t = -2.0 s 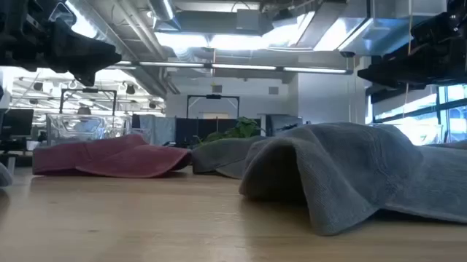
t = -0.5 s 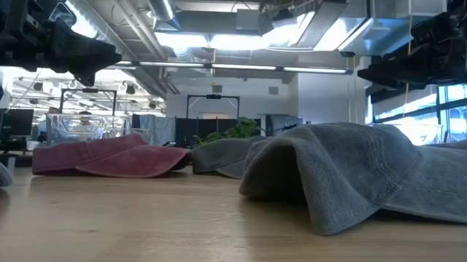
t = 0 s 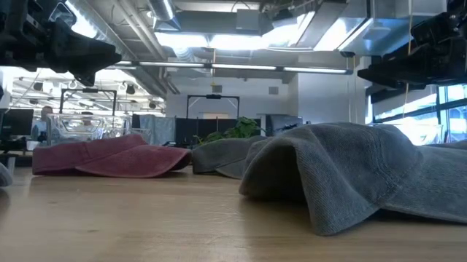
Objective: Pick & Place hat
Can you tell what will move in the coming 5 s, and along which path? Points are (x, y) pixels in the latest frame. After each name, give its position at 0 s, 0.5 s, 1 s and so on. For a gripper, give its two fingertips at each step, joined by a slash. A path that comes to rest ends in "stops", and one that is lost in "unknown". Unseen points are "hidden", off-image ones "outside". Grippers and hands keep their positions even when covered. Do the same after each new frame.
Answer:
gray baseball cap: (420, 159) (420, 159) (420, 159) (420, 159) (420, 159) (420, 159) (422, 160) (419, 155) (402, 132) (362, 88) (345, 72)
robot's right gripper: (366, 69)/(357, 74) (366, 65)/(357, 76) (354, 31)/(347, 49) (379, 67)/(367, 88) (385, 131)/(374, 140) (428, 168)/(403, 170) (417, 186)/(403, 185) (408, 176)/(402, 176) (374, 101)/(371, 103) (346, 34)/(345, 35) (353, 34)/(353, 32)

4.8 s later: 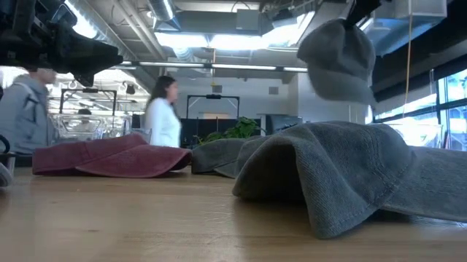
gray baseball cap: (338, 62) (355, 87) (354, 116) (355, 125) (354, 127) stops
gray baseball cap: (239, 156) (239, 156) (239, 156) (239, 156) (239, 156) (239, 156) (239, 156) (239, 156) (239, 157) (242, 158) (249, 147)
robot's left gripper: (123, 60)/(118, 53) (123, 60)/(119, 53) (124, 60)/(120, 54) (124, 60)/(120, 54) (124, 59)/(119, 51) (123, 32)/(118, 20) (125, 42)/(124, 31) (126, 52)/(125, 43) (126, 58)/(126, 49) (126, 60)/(126, 51) (126, 62)/(126, 53)
robot's right gripper: (346, 29)/(346, 28) (363, 50)/(363, 47) (357, 85)/(357, 83) (364, 100)/(362, 94) (354, 84)/(356, 73) (308, 18)/(302, 30) (277, 52)/(275, 59) (244, 128)/(242, 130) (235, 167)/(232, 166) (239, 169)/(239, 168) (248, 146)/(247, 146)

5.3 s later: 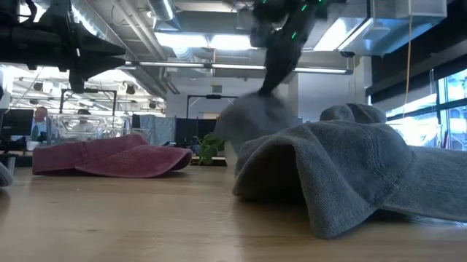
gray baseball cap: (257, 131) (311, 95) (355, 71) (360, 97) (364, 119) (362, 120) stops
robot's left gripper: (126, 62)/(126, 53) (125, 64)/(126, 57) (125, 64)/(126, 57) (125, 65)/(126, 58) (125, 66)/(126, 58) (125, 65)/(126, 58) (124, 58)/(126, 50) (128, 22)/(126, 12) (131, 70)/(131, 66) (101, 123)/(104, 121) (88, 146)/(91, 150)
robot's right gripper: (262, 94)/(262, 95) (312, 26)/(313, 26) (359, 32)/(360, 31) (361, 64)/(362, 63) (363, 90)/(364, 88) (361, 91)/(363, 86) (343, 70)/(351, 66) (314, 50)/(315, 54) (305, 67)/(307, 70) (303, 72)/(306, 75) (303, 71)/(306, 75)

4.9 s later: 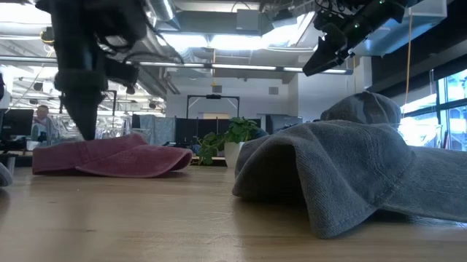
red baseball cap: (112, 157) (113, 159) (116, 159) (129, 156) (179, 140) (203, 101) (228, 63) (233, 59) (274, 59) (284, 53) (282, 29)
robot's left gripper: (90, 140)/(91, 142) (84, 168)/(89, 172) (89, 175)/(88, 177) (115, 163)/(115, 163) (167, 107)/(167, 107) (199, 42)/(199, 43) (206, 24)/(206, 24) (207, 26)/(207, 27) (202, 13)/(203, 14) (226, 5)/outside outside
robot's right gripper: (303, 71)/(306, 75) (303, 71)/(306, 75) (303, 71)/(306, 75) (301, 64)/(303, 73) (300, 47)/(301, 63) (284, 53)/(280, 68) (270, 40)/(263, 54) (267, 29)/(266, 30) (278, 13)/(278, 13) outside outside

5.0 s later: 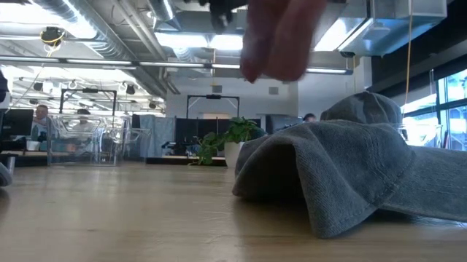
red baseball cap: (282, 29) (264, 13) (259, 17) (268, 31) (301, 56) (307, 72) (307, 81) (288, 84) (278, 84) (278, 84) (263, 87)
robot's left gripper: outside outside outside outside outside (270, 19)/(262, 4) (272, 30)/(266, 15) (265, 43)/(258, 27) (250, 54)/(244, 38) (245, 63)/(240, 49) (241, 50)/(240, 48)
robot's right gripper: outside outside outside outside outside (297, 12)/(296, 12) (290, 24)/(290, 24) (278, 21)/(278, 21) (276, 25)/(276, 25) (278, 27)/(278, 27) (280, 30)/(278, 30)

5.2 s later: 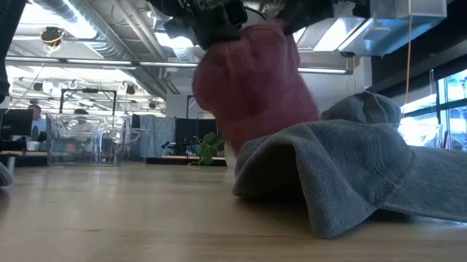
red baseball cap: (255, 89) (210, 68) (166, 61) (140, 64) (137, 82) (122, 97) (125, 115) (122, 121) (123, 127) (123, 133) (123, 133)
robot's left gripper: (239, 39)/(238, 38) (215, 13)/(214, 11) (173, 27)/(173, 26) (153, 30)/(153, 30) (141, 62)/(140, 63) (139, 73)/(138, 74) (140, 91)/(139, 91) (135, 97)/(134, 97) (141, 96)/(138, 98) (164, 79)/(165, 78) (197, 27)/(199, 20)
robot's right gripper: (285, 33)/(279, 31) (302, 48)/(292, 48) (296, 47)/(290, 48) (296, 48)/(289, 51) (296, 48)/(290, 51) (294, 47)/(288, 49) (294, 47)/(288, 50) (294, 48)/(288, 50) (294, 48)/(288, 50) (294, 48)/(288, 50) (296, 30)/(288, 38)

